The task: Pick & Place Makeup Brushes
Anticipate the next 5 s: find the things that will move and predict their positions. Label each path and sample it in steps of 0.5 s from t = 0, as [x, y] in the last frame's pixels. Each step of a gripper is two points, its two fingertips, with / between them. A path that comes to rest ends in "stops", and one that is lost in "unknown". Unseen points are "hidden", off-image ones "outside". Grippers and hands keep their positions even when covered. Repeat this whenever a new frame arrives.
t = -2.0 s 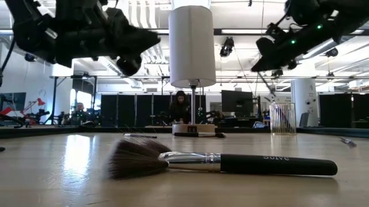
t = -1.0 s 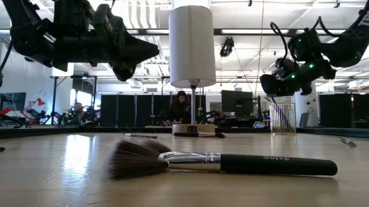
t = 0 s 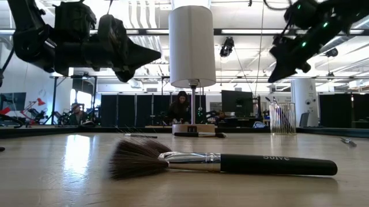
thin black makeup brush: [348, 142] [348, 142] [348, 142] [351, 142] [354, 142] [317, 122] [265, 93] [270, 95] [275, 109] [277, 113] [279, 114]
robot's left gripper: [160, 56]/[160, 56] [164, 65]/[164, 65] [165, 64]/[165, 64] [165, 64]/[165, 64] [165, 65]/[165, 65] [165, 66]/[165, 66] [164, 66]/[164, 66] [164, 64]/[164, 64] [164, 64]/[164, 64] [164, 66]/[164, 66] [117, 93]/[117, 93]
robot's right gripper: [269, 82]/[269, 82] [302, 92]/[302, 92] [352, 129]/[340, 130] [366, 150]/[352, 150] [358, 150]/[354, 150] [314, 126]/[314, 126] [242, 73]/[242, 73] [262, 77]/[262, 77] [268, 90]/[269, 90] [266, 85]/[269, 85] [259, 74]/[259, 74]

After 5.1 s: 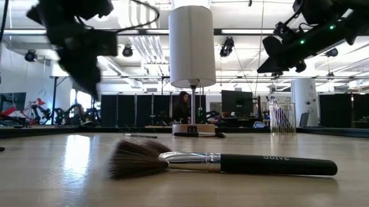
thin black makeup brush: [2, 149] [2, 149] [8, 147] [86, 127] [173, 134] [196, 144] [195, 148] [193, 152] [187, 154] [179, 153] [186, 143]
robot's left gripper: [96, 100]/[96, 100] outside outside [87, 125]/[87, 125] [184, 130]/[184, 130] [193, 128]/[193, 127] [127, 129]/[127, 129] [127, 143]/[123, 143] [121, 149]/[115, 149] [123, 160]/[119, 162] [121, 149]/[121, 149]
robot's right gripper: [258, 72]/[258, 72] [255, 68]/[255, 68] [255, 67]/[255, 67] [255, 67]/[255, 67] [255, 68]/[255, 68] [252, 67]/[252, 67] [248, 74]/[249, 76] [245, 71]/[246, 73] stops

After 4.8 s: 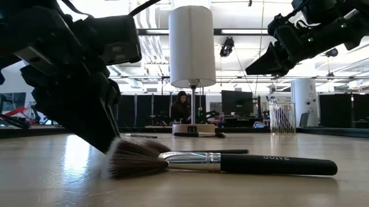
thin black makeup brush: [180, 152] [194, 130] [212, 110] [214, 110] [217, 114] [241, 97] [276, 83] [279, 101] [280, 113] stops
robot's left gripper: [113, 169]/[113, 170] [155, 114]/[155, 114] [183, 94]/[183, 94] [185, 94]/[185, 94] [185, 93]/[185, 93] [180, 60]/[180, 60] [157, 53]/[157, 53] [154, 59]/[154, 59] [151, 74]/[151, 74] [148, 87]/[148, 87] [149, 92]/[150, 89]
robot's right gripper: [246, 71]/[246, 73] [246, 65]/[246, 68] [225, 83]/[224, 85] [202, 100]/[201, 100] [196, 104]/[196, 104] [222, 81]/[223, 81] [269, 70]/[269, 70] [273, 89]/[273, 89] [273, 92]/[277, 92] [256, 87]/[258, 89] [232, 111]/[235, 113]

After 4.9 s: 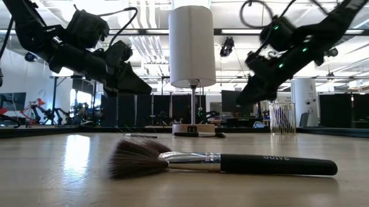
thick black and silver makeup brush: [200, 135] [200, 135] [196, 130] [186, 116] [179, 106] [176, 100] [175, 72] [176, 37] [179, 32] [181, 32] [218, 46]
robot's left gripper: [149, 92]/[150, 89] [149, 92]/[150, 90] [147, 96]/[148, 93] [155, 90]/[156, 88] [160, 102]/[160, 101] [152, 109]/[152, 109] [161, 97]/[161, 96] [174, 56]/[174, 54] [178, 52]/[178, 50] [178, 52]/[177, 47] [176, 55]/[176, 50]
robot's right gripper: [235, 103]/[239, 105] [220, 131]/[222, 131] [220, 138]/[221, 138] [214, 121]/[214, 121] [202, 100]/[202, 100] [197, 92]/[197, 92] [216, 67]/[216, 69] [203, 30]/[203, 41] [181, 16]/[182, 27] [181, 17]/[181, 18] [214, 28]/[215, 28]

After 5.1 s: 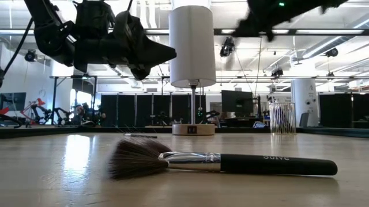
thick black and silver makeup brush: [230, 51] [268, 84] [282, 107] [280, 115] stops
thin black makeup brush: hidden hidden hidden hidden hidden hidden hidden hidden hidden [355, 97] [263, 92]
robot's left gripper: [175, 55]/[175, 52] [174, 55]/[174, 55] [174, 56]/[174, 56] [174, 58]/[174, 58] [166, 67]/[166, 67] stops
robot's right gripper: [231, 36]/[231, 37] [275, 74]/[276, 74] [276, 96]/[277, 96] [272, 94]/[277, 94] [274, 75]/[274, 75] [319, 69]/[319, 69] outside outside outside outside [228, 63]/[228, 63]

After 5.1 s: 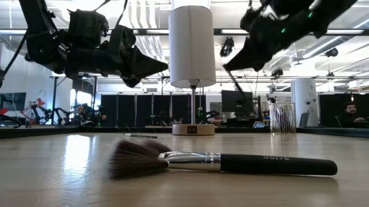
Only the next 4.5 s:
thin black makeup brush: [240, 91] [260, 81] [278, 94] [283, 111] [284, 117] stops
robot's left gripper: [167, 67]/[167, 67] [167, 68]/[167, 68] [167, 69]/[167, 69] [167, 69]/[167, 69] [153, 77]/[153, 77] [79, 99]/[78, 98] outside outside outside outside
robot's right gripper: [225, 68]/[225, 68] [255, 64]/[255, 64] [276, 78]/[276, 78] [277, 86]/[280, 86] [267, 78]/[268, 78] [258, 67]/[258, 67] [257, 65]/[258, 65] [256, 65]/[256, 65] stops

